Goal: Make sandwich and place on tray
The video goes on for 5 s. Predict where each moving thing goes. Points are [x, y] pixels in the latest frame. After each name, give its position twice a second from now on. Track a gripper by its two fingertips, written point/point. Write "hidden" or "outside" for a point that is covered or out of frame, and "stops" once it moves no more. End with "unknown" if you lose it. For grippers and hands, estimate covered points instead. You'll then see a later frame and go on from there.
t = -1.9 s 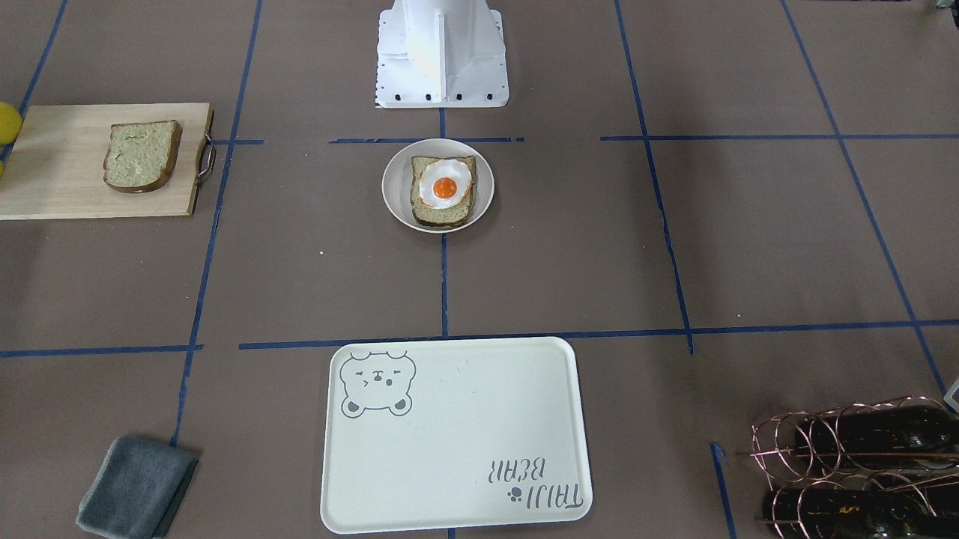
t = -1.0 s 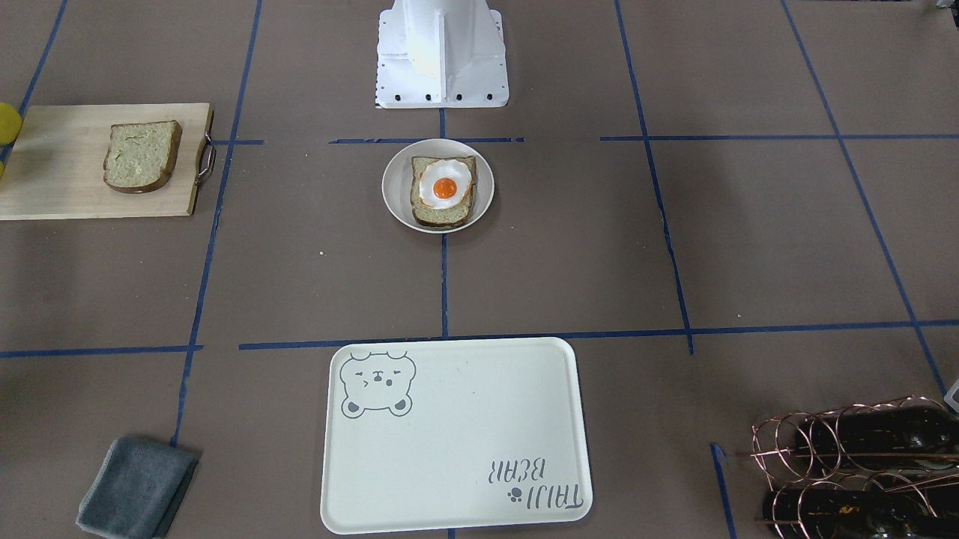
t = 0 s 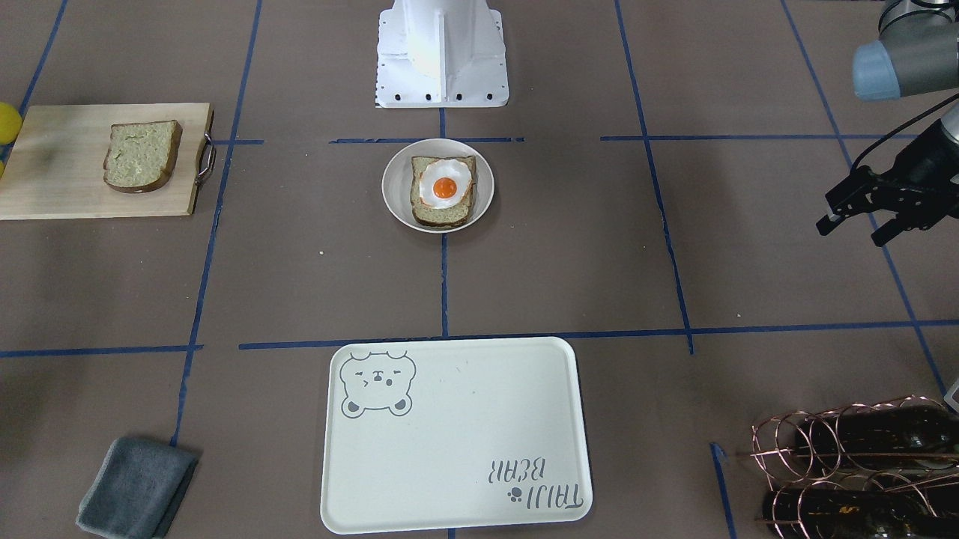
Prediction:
robot's left gripper: [829, 239]/[782, 229] [756, 231]/[712, 222] [702, 227]/[658, 219] [664, 215]/[621, 208] [642, 210]/[599, 203] stops
robot's right gripper: outside [48, 186]/outside [116, 177]/[65, 178] [119, 157]/[70, 160] [118, 159]/[70, 161] [129, 158]/[87, 161] [128, 158]/[102, 161] [123, 157]/[102, 159] [122, 155]/[101, 157] [115, 154]/[97, 156] [109, 156]/[105, 156]

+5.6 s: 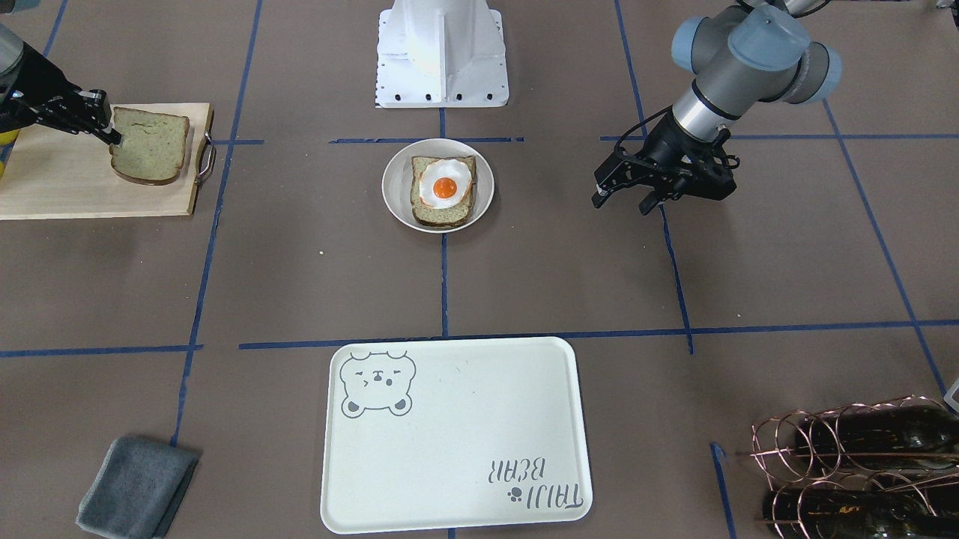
plain bread slice: [150, 145] [189, 154] [247, 172] [362, 172] [435, 172] [436, 179] [437, 185] stops
robot's left gripper: [639, 212]/[596, 205] [633, 213]/[590, 206] [603, 205]/[560, 198] [589, 201]/[547, 195] [583, 202]/[541, 195] [578, 204]/[536, 198] [561, 199]/[519, 191] [524, 189]/[492, 184] [501, 187]/[478, 183] [491, 187]/[483, 185] [483, 185]/[481, 184]
robot's right gripper: [118, 143]/[116, 143] [121, 136]/[118, 137] [200, 166]/[198, 167] [357, 173]/[354, 174] [414, 167]/[411, 168] [415, 176]/[413, 176] [425, 179]/[400, 184] [405, 186]/[357, 194] [366, 186]/[314, 191] [351, 184]/[296, 188] [329, 188]/[273, 194]

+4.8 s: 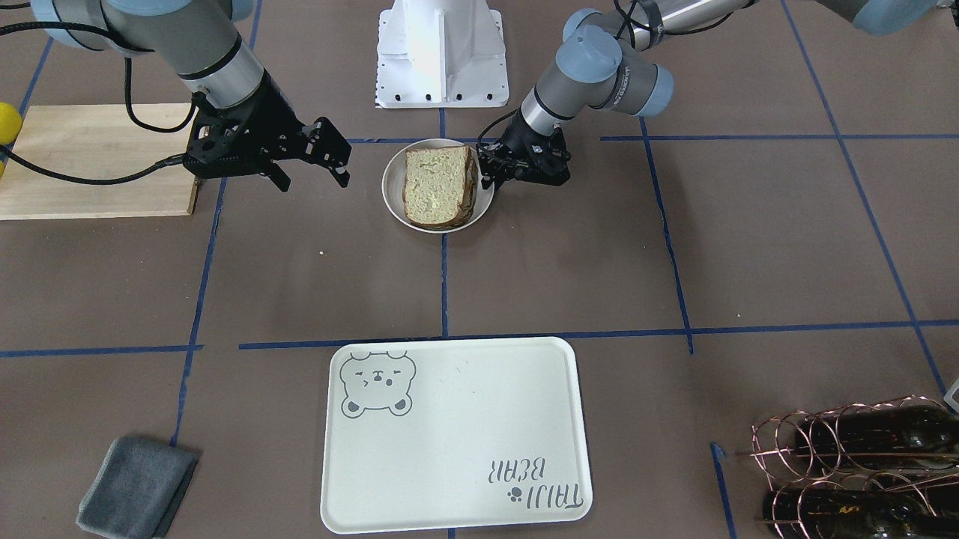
plain bread slice: [437, 186] [425, 187] [411, 232] [396, 281] [416, 332] [436, 384] [457, 436] stops
round white plate: [437, 186] [428, 186] [413, 229] [397, 278] [417, 328] [438, 379] [458, 430] stops
egg-topped bread slice: [442, 190] [431, 192] [417, 235] [403, 282] [422, 332] [442, 383] [461, 433] stops
robot's left gripper: [488, 187]/[482, 186] [477, 182]/[475, 182] [470, 197]/[468, 197] [458, 259]/[455, 259] [489, 344]/[486, 346] [505, 382]/[503, 383] [505, 385]/[502, 388] [523, 373]/[500, 386] [583, 328]/[543, 341] [689, 266]/[636, 266] [890, 253]/[820, 247]
robot's right gripper: [343, 184]/[288, 189] [288, 199]/[231, 206] [204, 191]/[145, 200] [134, 176]/[72, 187] [113, 170]/[51, 183] [110, 171]/[47, 183] [109, 172]/[47, 184] [110, 173]/[47, 185] [98, 173]/[35, 183] [39, 172]/outside outside

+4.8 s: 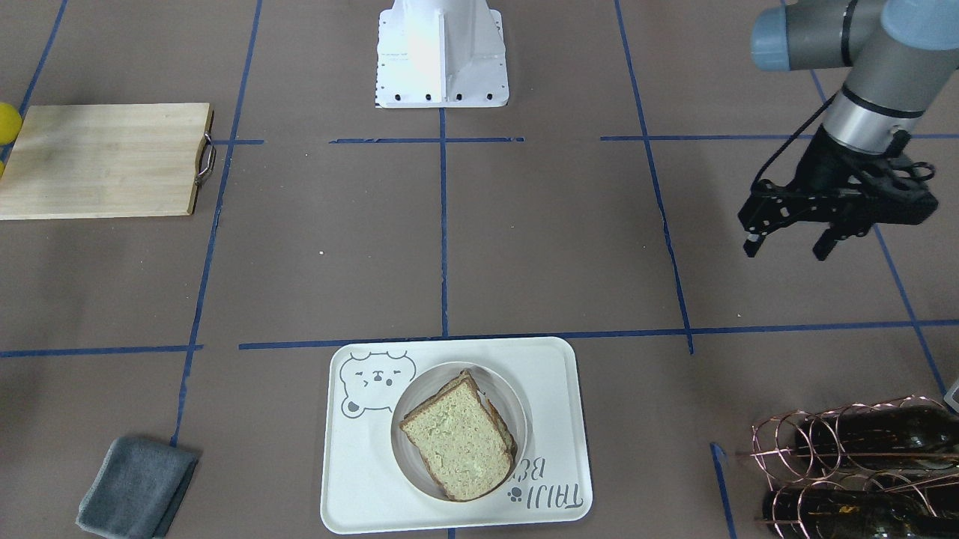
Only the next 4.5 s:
robot's left gripper: [811, 257]/[748, 254] outside/[918, 230] outside outside/[952, 160] outside outside stops

